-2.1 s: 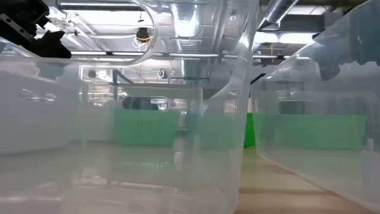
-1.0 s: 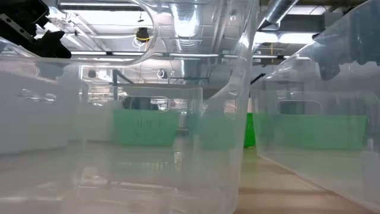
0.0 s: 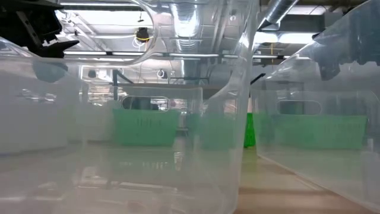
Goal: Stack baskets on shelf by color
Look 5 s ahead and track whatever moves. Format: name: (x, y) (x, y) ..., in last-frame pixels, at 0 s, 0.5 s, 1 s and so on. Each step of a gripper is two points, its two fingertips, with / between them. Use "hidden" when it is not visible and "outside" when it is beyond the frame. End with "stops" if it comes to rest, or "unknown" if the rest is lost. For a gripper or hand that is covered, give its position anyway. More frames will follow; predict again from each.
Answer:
robot's left gripper: (75, 41)/(60, 9) (93, 53)/(89, 29) outside outside (77, 21)/outside outside outside outside outside outside outside
robot's right gripper: (312, 42)/(302, 54) (312, 42)/(302, 54) (312, 17)/(302, 35) (309, 12)/(302, 32) outside outside (288, 22)/(295, 34) outside/(260, 4) outside outside outside

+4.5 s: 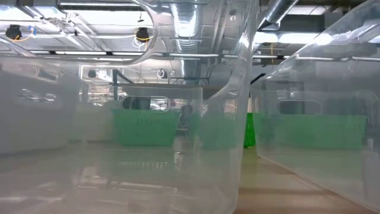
green slotted basket: (147, 127) (147, 127) (147, 127) (147, 127) (147, 127) (147, 127) (147, 127) (146, 127) (146, 127) (174, 99) (196, 27)
green slotted basket: (230, 131) (230, 131) (230, 131) (230, 131) (230, 131) (230, 131) (230, 131) (230, 131) (230, 131) (240, 131) (242, 131)
robot's left gripper: outside outside (168, 11)/outside (178, 7)/outside (177, 40)/(184, 16) (151, 44)/(153, 17) (146, 60)/(146, 41) (144, 99)/(140, 97) (131, 130)/(126, 132) (157, 100)/(157, 100) outside
robot's right gripper: outside outside outside/(240, 1) outside outside/(260, 16) outside/(273, 19) (269, 24)/(275, 41) (274, 25)/(280, 43) (278, 21)/(283, 40) (283, 6)/(287, 27) outside

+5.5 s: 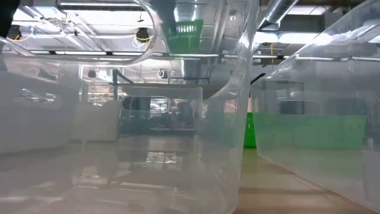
green slotted basket: (183, 36) (160, 73) (148, 73) (145, 73) stops
green slotted basket: (242, 131) (242, 131) (242, 131) (242, 131) (242, 131) (242, 131) (242, 131) (243, 129) (244, 128) (245, 126) (250, 57)
clear plastic bin: (123, 110) (123, 110) (123, 110) (123, 110) (123, 110) (123, 110) (123, 110) (132, 109) (142, 108) (153, 107) (153, 107)
robot's left gripper: (176, 37)/(176, 37) (150, 74)/(150, 74) (138, 77)/(138, 77) (137, 75)/(133, 75) (158, 31)/(155, 24) outside (227, 60)/(223, 53) (242, 98)/(237, 98) (232, 134)/(230, 136) (241, 115)/(241, 115) (244, 54)/(244, 54)

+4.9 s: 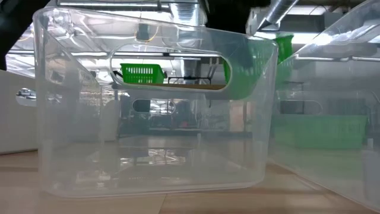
green slotted basket: (257, 67) (223, 21) (178, 1) (151, 27) (149, 52) (149, 52) (149, 53) (149, 54) (149, 56) stops
robot's left gripper: (248, 66)/(248, 66) outside outside (144, 33)/(144, 33) (141, 52)/(141, 52) (141, 52)/(141, 52) (141, 52)/(141, 52) (140, 53)/(140, 53) (140, 59)/(140, 59) stops

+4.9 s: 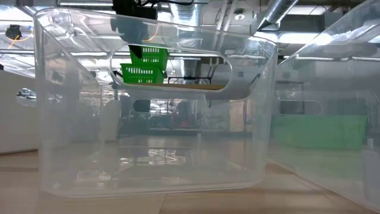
green slotted basket: (149, 58) (150, 58) (147, 55) (147, 50) (147, 51) (146, 57) (145, 60) (144, 62) (142, 69) stops
robot's left gripper: (141, 58)/(141, 58) (141, 58)/(141, 58) (139, 56)/(139, 56) (139, 48)/(139, 48) (137, 54)/(137, 54) (138, 54)/(138, 54) (136, 61)/(136, 61) (136, 61)/(136, 61) (137, 56)/(135, 55) (120, 10)/(115, 0) (69, 64)/(60, 59)

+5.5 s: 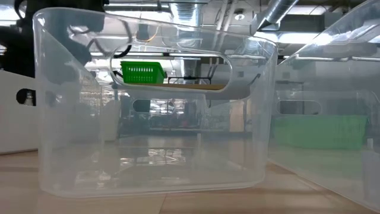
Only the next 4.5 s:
clear plastic bin: (153, 107) (153, 107) (181, 107) (219, 109) (235, 110) stops
clear plastic bin: (325, 112) (325, 112) (325, 112) (341, 110) (347, 109) stops
white plastic bin: (34, 112) (40, 113) (62, 96) (85, 66) (99, 74) (101, 103) (100, 113) stops
white plastic bin: (83, 121) (83, 121) (110, 114) (118, 101) (104, 108) hidden hidden hidden hidden hidden
robot's left gripper: (32, 107)/(18, 104) (23, 114)/(21, 113) (71, 101)/(71, 101) (111, 70)/(111, 69) (88, 93)/(88, 93) (92, 90)/(96, 82) (137, 29)/(143, 6) (138, 26)/(141, 3) (61, 73)/(36, 68) (58, 108)/(29, 108)
robot's right gripper: outside outside outside outside outside outside (318, 45)/(329, 49) (300, 71)/(311, 72) (305, 50)/(317, 56) (306, 49)/(317, 55)

